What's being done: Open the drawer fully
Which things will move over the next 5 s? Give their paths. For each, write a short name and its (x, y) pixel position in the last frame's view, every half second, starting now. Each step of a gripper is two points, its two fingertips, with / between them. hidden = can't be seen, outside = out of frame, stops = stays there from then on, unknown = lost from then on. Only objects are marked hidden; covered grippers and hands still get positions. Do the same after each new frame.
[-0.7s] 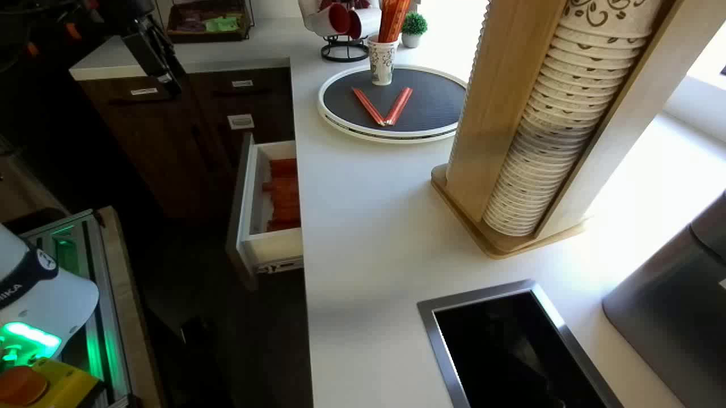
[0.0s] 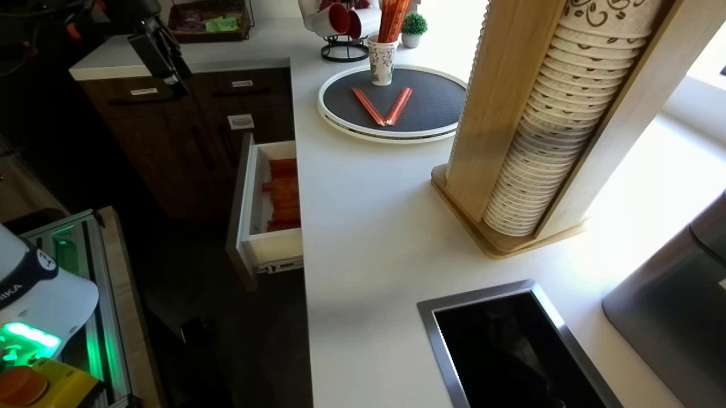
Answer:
white drawer with dark wood front: (267, 209) (267, 209) (267, 209) (267, 209) (267, 209) (266, 209) (262, 210) (251, 211) (240, 212) stops
gripper: (186, 95)/(190, 80) (232, 106)/(231, 90) (254, 143)/(253, 137) (253, 153)/(253, 152) (251, 167)/(251, 167) (253, 180)/(253, 180) (248, 180)/(248, 180) (231, 175)/(231, 175) (213, 176)/(213, 176) (224, 174)/(224, 174) (234, 165)/(232, 158)

